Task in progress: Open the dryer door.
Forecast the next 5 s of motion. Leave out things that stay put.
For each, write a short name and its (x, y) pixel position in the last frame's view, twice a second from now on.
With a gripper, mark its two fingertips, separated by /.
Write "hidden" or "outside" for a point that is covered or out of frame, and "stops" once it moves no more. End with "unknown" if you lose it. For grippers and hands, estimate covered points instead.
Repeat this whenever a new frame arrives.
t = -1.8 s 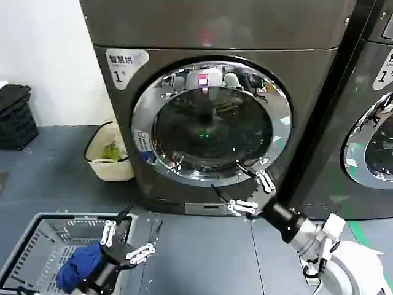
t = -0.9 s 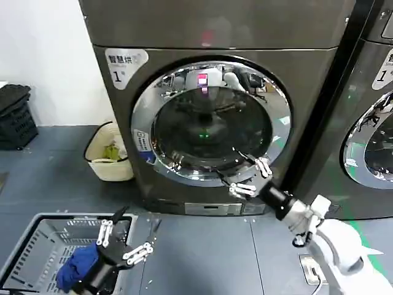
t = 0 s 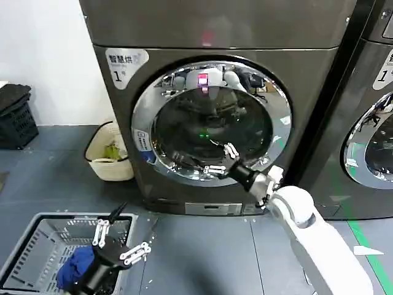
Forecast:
round glass dryer door with chrome rim: (211, 124) (211, 124) (211, 124) (211, 124) (211, 124) (210, 125) (209, 130) (209, 138) (213, 149) (216, 160) (219, 166)
robot's left gripper: (129, 208)/(157, 224) (127, 207)/(155, 223) (124, 207)/(153, 222) (120, 207)/(149, 222) (115, 206)/(145, 220) (110, 203)/(140, 217) (97, 198)/(127, 211) (75, 191)/(105, 202) (72, 177)/(101, 190) (90, 168)/(115, 184) (123, 167)/(143, 185)
robot's right gripper: (188, 161)/(203, 145) (173, 161)/(187, 144) (157, 157)/(171, 140) (142, 154)/(157, 136) (133, 156)/(147, 138) (130, 166)/(142, 146) (132, 180)/(141, 157) (143, 207)/(146, 178) (163, 238)/(159, 203) (190, 257)/(184, 218) (226, 241)/(230, 206)

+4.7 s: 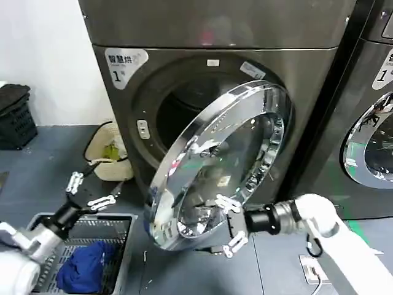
round glass dryer door with chrome rim: (218, 164) (220, 167) (222, 169) (223, 172) (226, 175) (249, 189) (291, 200) (339, 201) (360, 193) (362, 186) (365, 178)
robot's left gripper: (102, 167)/(125, 184) (132, 165)/(151, 183) (157, 165)/(173, 186) (171, 170)/(185, 193) (187, 176)/(200, 201) (213, 185)/(225, 213) (246, 193)/(258, 223) (278, 204)/(290, 235) (309, 199)/(321, 232) (326, 188)/(338, 219) (320, 195)/(332, 227)
robot's right gripper: (205, 254)/(201, 216) (248, 229)/(258, 198) (311, 210)/(338, 196) outside outside outside outside outside outside outside outside

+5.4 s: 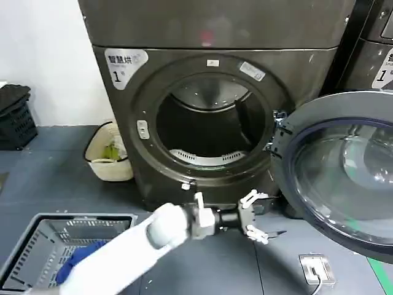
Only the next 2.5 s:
robot's left gripper: (287, 204)/(296, 237) (226, 213)/(229, 245) (154, 225)/(146, 248) (106, 233)/(85, 245) (87, 245)/(63, 250) (84, 245)/(60, 250)

